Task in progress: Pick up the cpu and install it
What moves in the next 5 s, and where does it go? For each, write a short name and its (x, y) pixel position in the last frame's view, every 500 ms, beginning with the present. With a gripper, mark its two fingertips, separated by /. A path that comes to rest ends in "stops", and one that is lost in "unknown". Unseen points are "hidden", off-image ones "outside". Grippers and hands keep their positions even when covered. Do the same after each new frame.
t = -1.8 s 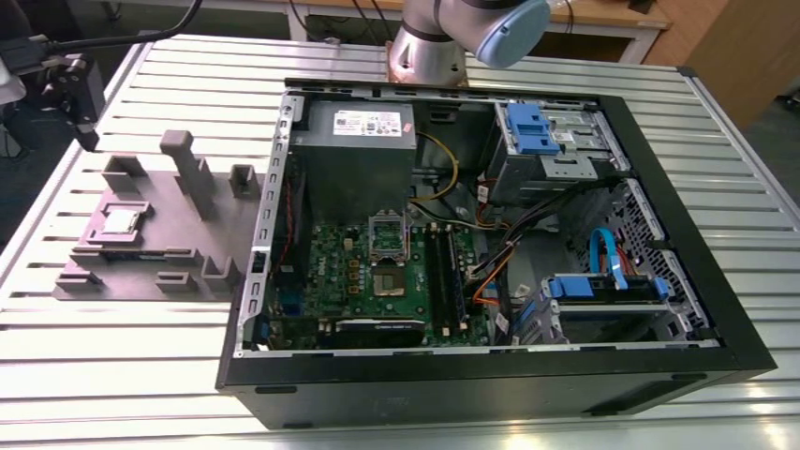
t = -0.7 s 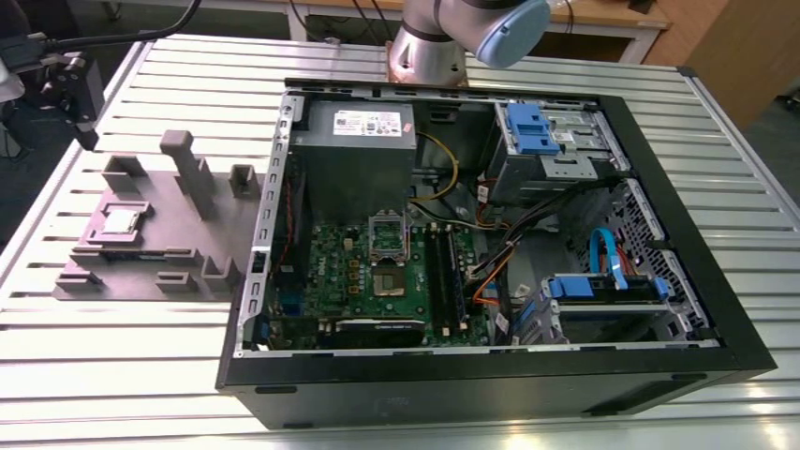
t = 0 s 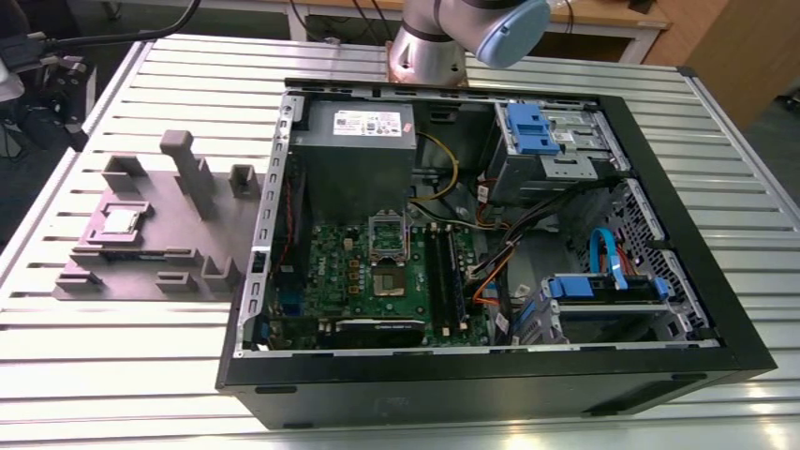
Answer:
gripper: (88, 154)/(51, 154) (88, 154)/(51, 154) (91, 153)/(47, 153) (69, 153)/(69, 153) (68, 152)/(68, 152) (68, 152)/(68, 152) (68, 151)/(68, 151) (69, 143)/(53, 143) stops

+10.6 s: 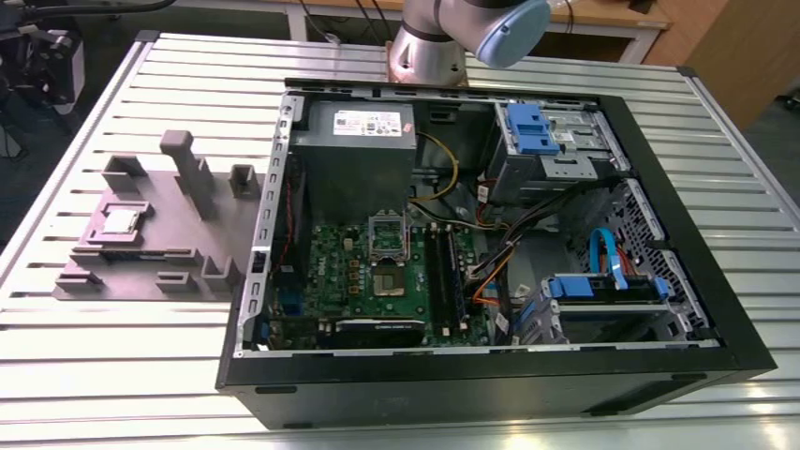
gripper: (76, 138)/(38, 138) (79, 137)/(33, 137) (86, 135)/(22, 135) (91, 133)/(12, 132) (90, 133)/(12, 132) (85, 135)/(21, 134) (85, 135)/(21, 136) (89, 140)/(26, 142) (93, 145)/(31, 148) (98, 151)/(36, 155) (102, 157)/(41, 160)

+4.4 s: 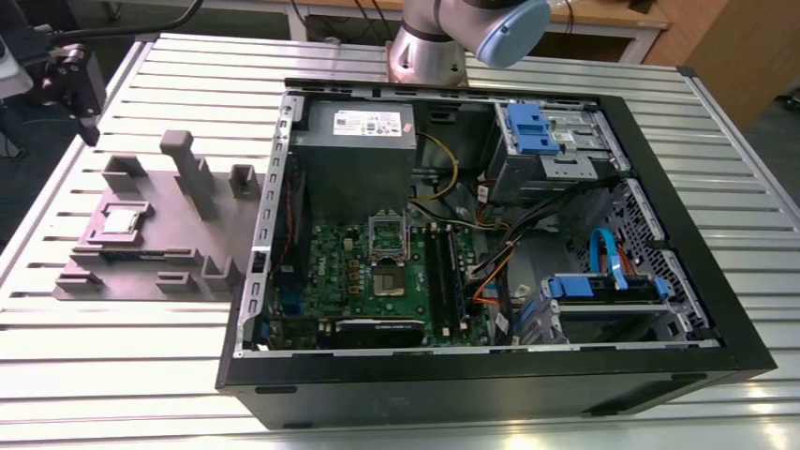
gripper: (97, 150)/(35, 153) (101, 156)/(41, 160) (99, 158)/(46, 161) (98, 159)/(47, 161) (98, 159)/(47, 162) (99, 159)/(47, 162) (101, 162)/(50, 165) (106, 168)/(56, 171) (110, 174)/(61, 176) stops

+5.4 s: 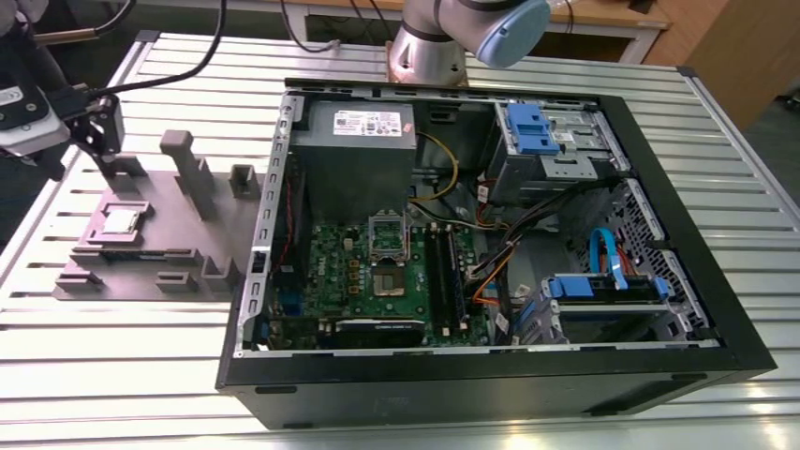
gripper: (116, 182)/(69, 185) (120, 188)/(73, 191) (122, 191)/(75, 194) (125, 196)/(79, 199) (128, 201)/(83, 203) (131, 205)/(87, 208) (134, 210)/(91, 213) (137, 213)/(94, 215) (139, 214)/(97, 217) stops

